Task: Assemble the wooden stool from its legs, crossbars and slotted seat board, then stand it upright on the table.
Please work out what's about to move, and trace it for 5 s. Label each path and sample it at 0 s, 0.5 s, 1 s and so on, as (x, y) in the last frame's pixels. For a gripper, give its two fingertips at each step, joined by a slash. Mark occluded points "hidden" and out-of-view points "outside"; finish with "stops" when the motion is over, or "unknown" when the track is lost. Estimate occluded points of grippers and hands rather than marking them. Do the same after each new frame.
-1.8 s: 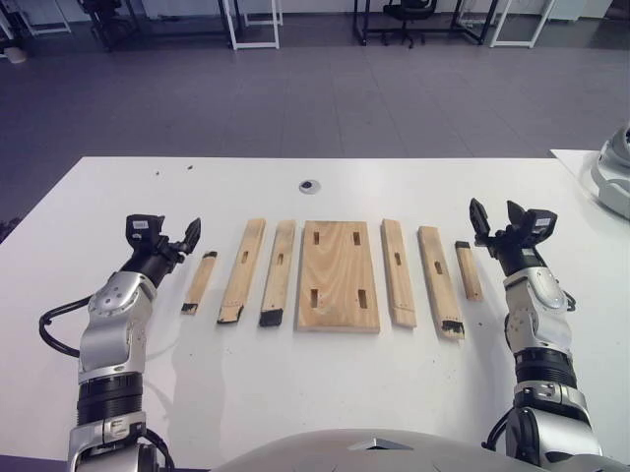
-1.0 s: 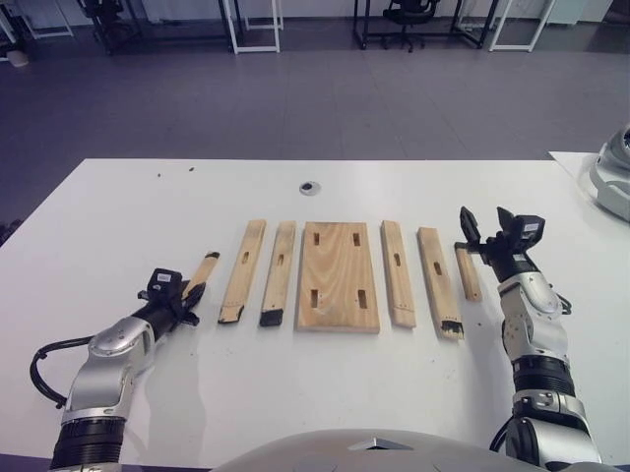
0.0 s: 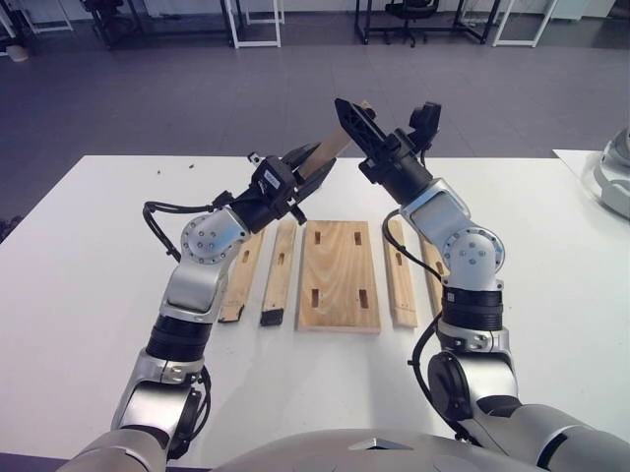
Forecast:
short wooden crossbar: (333, 144) (394, 198) (419, 232) (418, 237) (417, 236) (416, 237) (417, 233) (398, 189) (382, 164) (354, 199) (283, 233)
slotted wooden leg: (399, 272) (399, 272) (399, 272) (404, 272) (408, 270) (409, 269) (412, 265) (374, 214) (342, 182) (319, 210) (239, 243)
left gripper: (321, 143)/(336, 158) (297, 157)/(320, 179) (241, 173)/(270, 181) (230, 177)/(260, 183) (231, 180)/(260, 186) (230, 181)/(259, 187) (234, 179)/(263, 184) (285, 145)/(302, 146) (323, 135)/(332, 134) (300, 172)/(310, 169) (219, 211)/(229, 206)
right gripper: (336, 98)/(350, 103) (409, 163)/(425, 166) (432, 203)/(446, 207) (421, 209)/(433, 210) (410, 220)/(430, 220) (399, 251)/(425, 246) (399, 264)/(424, 257) (368, 224)/(393, 210) (342, 201)/(369, 181) (339, 219)/(363, 187) (373, 298)/(387, 273)

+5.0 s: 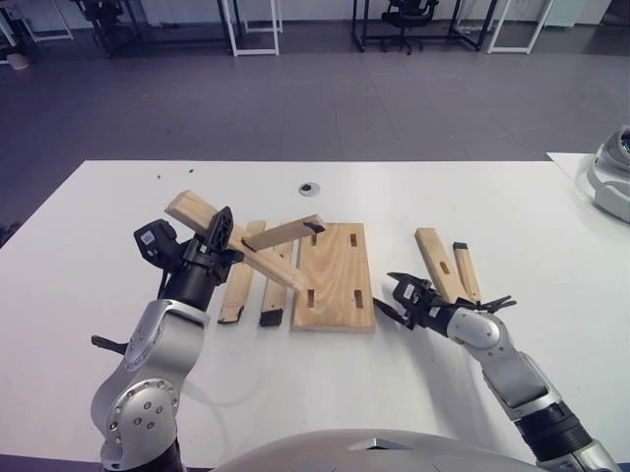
short wooden crossbar: (283, 233) (291, 244) (312, 249) (333, 254) (349, 258) (349, 258) (349, 258) (349, 260) (349, 260) (349, 260) (378, 255)
slotted wooden leg: (239, 243) (245, 250) (263, 250) (282, 251) (296, 252) (296, 252) (296, 253) (296, 254) (296, 254) (296, 255) (328, 254)
slotted wooden leg with black tip: (279, 272) (278, 273) (274, 272) (270, 271) (267, 270) (269, 212) (302, 149) (362, 112) (403, 194) (428, 263) (448, 248)
slotted wooden seat board: (333, 276) (327, 273) (331, 272) (336, 271) (340, 270) (340, 270) (340, 270) (340, 270) (340, 270) (340, 272) (357, 269)
left gripper: (219, 211)/(229, 206) (228, 219)/(239, 214) (224, 207)/(243, 205) (220, 195)/(248, 195) (248, 233)/(279, 240) (249, 208)/(276, 217) (268, 174)/(293, 187) (284, 133)/(311, 158) (256, 201)/(286, 219) (262, 285)/(293, 290) (275, 282)/(306, 288)
right gripper: (373, 298)/(387, 273) (363, 301)/(376, 274) (378, 282)/(394, 258) (393, 262)/(413, 241) (407, 250)/(427, 230) (407, 188)/(430, 175) (395, 98)/(417, 95) (397, 37)/(415, 43) (442, 145)/(458, 150) (460, 220)/(476, 225) (471, 203)/(487, 207)

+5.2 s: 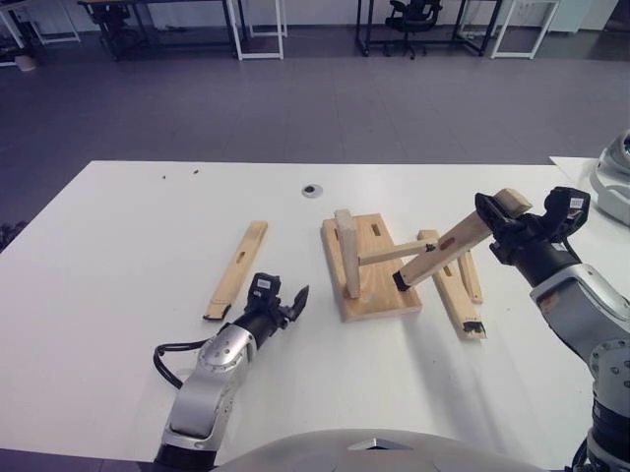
short wooden crossbar: (397, 252) (399, 247) (376, 241) (362, 247) (349, 256) (294, 275) (280, 216) (292, 212) (326, 203) (333, 201) (333, 201)
short wooden crossbar: (469, 271) (469, 271) (469, 271) (469, 272) (471, 272) (469, 272) (465, 269) hidden (468, 272) (467, 262) (466, 249)
slotted wooden leg: (348, 254) (352, 249) (332, 235) (315, 238) (305, 240) (272, 237) (290, 184) (307, 184) (361, 191) (372, 193) (372, 193)
slotted wooden leg with black tip: (460, 240) (447, 236) (428, 230) (414, 241) (398, 259) (316, 305) (260, 236) (270, 228) (289, 200) (293, 195) (293, 195)
slotted wooden seat board: (368, 266) (371, 263) (361, 253) (353, 258) (352, 269) (338, 301) (327, 268) (332, 270) (336, 279) stops
left gripper: (277, 279)/(309, 285) (288, 260)/(319, 268) (295, 237)/(325, 245) (264, 239)/(294, 252) (271, 275)/(292, 301) (267, 281)/(282, 310) (257, 236)/(269, 260) (271, 282)/(283, 313) (272, 276)/(290, 303) (284, 229)/(308, 248) (298, 172)/(330, 183)
right gripper: (476, 193)/(494, 197) (443, 202)/(465, 201) (398, 235)/(436, 224) (394, 257)/(416, 236) (396, 245)/(397, 222) (399, 251)/(411, 228) (403, 262)/(414, 238) (385, 228)/(405, 212) (436, 227)/(460, 218) (450, 236)/(473, 230) (456, 248)/(475, 244)

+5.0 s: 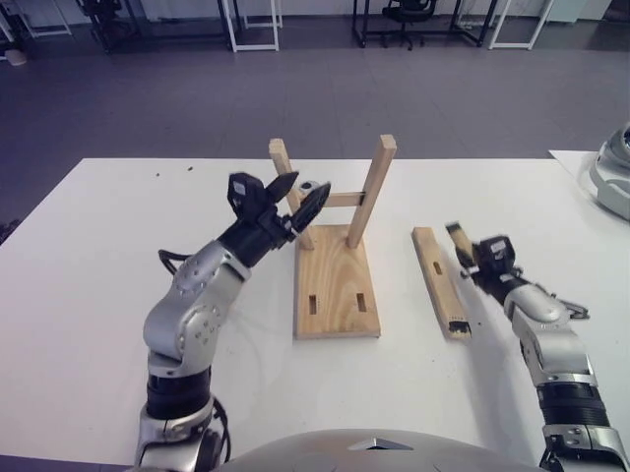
short wooden crossbar: (466, 249) (344, 129) (315, 153) (247, 203) (204, 235) (200, 238) (194, 236) (199, 237) (150, 169) (229, 40) (279, 52)
slotted wooden leg with black tip: (234, 268) (234, 268) (234, 268) (234, 268) (231, 270) (222, 272) (212, 270) (211, 269) (186, 197) (287, 74) (329, 78)
left gripper: (298, 172)/(330, 183) (330, 84)/(345, 80) (302, 113)/(316, 109) (233, 175)/(245, 171) (191, 215)/(201, 211) (191, 223)/(201, 219) (193, 240)/(209, 237) (195, 274)/(220, 278) (167, 221)/(193, 224) (240, 113)/(269, 135) (273, 119)/(297, 142)
right gripper: (456, 248)/(475, 244) (323, 134)/(344, 108) (337, 157)/(357, 135) (374, 209)/(395, 193) (394, 241)/(416, 229) (392, 243)/(413, 230) (393, 240)/(414, 226) (394, 237)/(414, 224) (417, 185)/(442, 175) (376, 0)/(401, 0) (414, 1)/(436, 3)

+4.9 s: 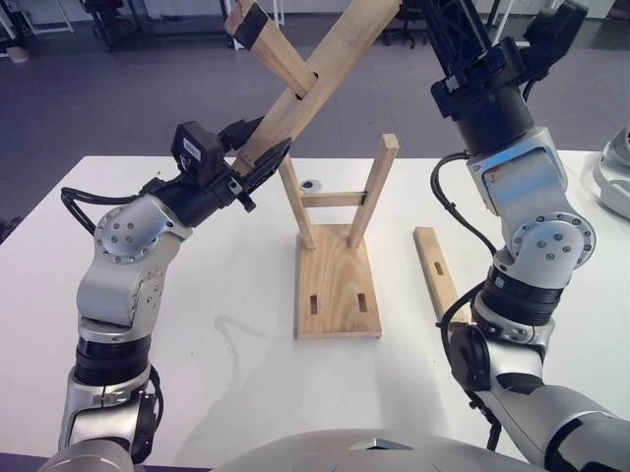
short wooden crossbar: (333, 201) (333, 201) (333, 201) (334, 199) (336, 194) (331, 193) (337, 189) stops
short wooden crossbar: (272, 48) (309, 65) (362, 184) (406, 256) (399, 244) (368, 252) (370, 248) (377, 248) stops
slotted wooden leg: (372, 193) (372, 193) (372, 193) (373, 191) (373, 184) (366, 181) (371, 177) (373, 174) stops
slotted wooden leg with black tip: (293, 195) (293, 195) (293, 195) (295, 194) (299, 192) (295, 193) (301, 190) stops
slotted wooden leg with black tip: (323, 73) (352, 100) (396, 193) (440, 269) (441, 251) (415, 238) (418, 233) (425, 230) stops
slotted wooden leg with black tip: (441, 282) (441, 282) (441, 282) (441, 282) (441, 282) (441, 282) (441, 282) (441, 282) (439, 282) (396, 175) (343, 41)
slotted wooden seat board: (337, 281) (337, 281) (337, 281) (338, 280) (346, 274) (347, 270) (352, 265) stops
left gripper: (267, 116)/(291, 139) (296, 130)/(320, 156) (301, 183)/(322, 214) (254, 272)/(284, 290) (272, 281)/(302, 298) (277, 272)/(308, 289) (276, 266)/(306, 283) (273, 261)/(302, 278) (262, 235)/(295, 251) (269, 127)/(299, 136) (281, 0)/(305, 0)
right gripper: (417, 0)/(440, 0) (402, 7)/(420, 13) (423, 134)/(440, 139) (461, 224)/(477, 229) (454, 206)/(470, 209) (408, 196)/(423, 194) (409, 191)/(424, 188) (514, 38)/(551, 41) (445, 230)/(480, 227) (388, 197)/(420, 174) (345, 84)/(378, 38)

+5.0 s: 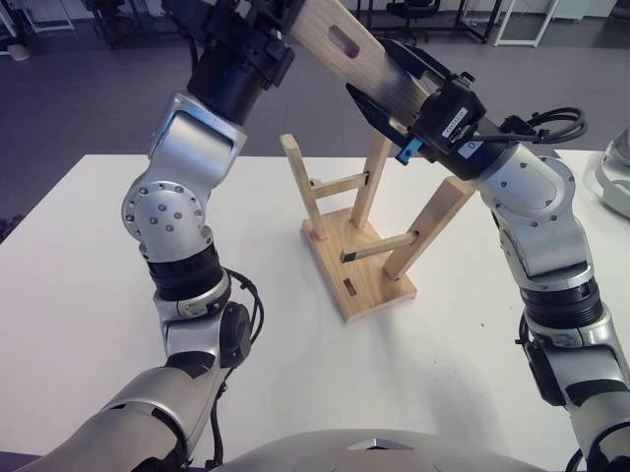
short wooden crossbar: (339, 185) (339, 185) (339, 185) (335, 185) (322, 187) (320, 188) (323, 188) (326, 188) (328, 188) (322, 184) (329, 202)
short wooden crossbar: (378, 247) (378, 247) (378, 247) (365, 248) (312, 252) (304, 251) (306, 253) (323, 255) (331, 254) (329, 252) (292, 264)
slotted wooden leg: (373, 172) (373, 172) (373, 172) (370, 174) (359, 181) (356, 183) (359, 183) (364, 181) (364, 181) (359, 176) (333, 186)
slotted wooden leg with black tip: (303, 187) (303, 187) (303, 187) (299, 185) (284, 180) (282, 180) (286, 179) (289, 181) (290, 183) (284, 180) (328, 205)
slotted wooden leg with black tip: (427, 228) (427, 228) (427, 228) (415, 232) (364, 246) (355, 247) (355, 250) (377, 250) (383, 247) (381, 243) (335, 273)
slotted wooden leg with black tip: (343, 41) (345, 45) (282, 138) (243, 221) (242, 248) (250, 237) (257, 238) (272, 245) (279, 246) (278, 246) (251, 247)
slotted wooden seat board: (356, 263) (356, 263) (356, 263) (349, 263) (319, 265) (315, 265) (316, 265) (325, 266) (329, 266) (327, 262) (316, 279)
left gripper: (281, 0)/(305, 0) (285, 0)/(308, 0) (249, 93)/(266, 90) (222, 178)/(233, 174) (218, 211)/(229, 206) (234, 200)/(248, 195) (248, 218)/(276, 219) (233, 139)/(270, 150) (254, 137)/(288, 152) (161, 156)/(192, 159) (182, 231)/(206, 243)
right gripper: (345, 84)/(378, 38) (347, 88)/(380, 43) (391, 167)/(416, 135) (398, 251)/(416, 227) (360, 268)/(376, 241) (356, 264)/(371, 235) (357, 263)/(374, 234) (435, 147)/(464, 132) (391, 159)/(416, 147) (371, 199)/(391, 183) (368, 232)/(382, 213)

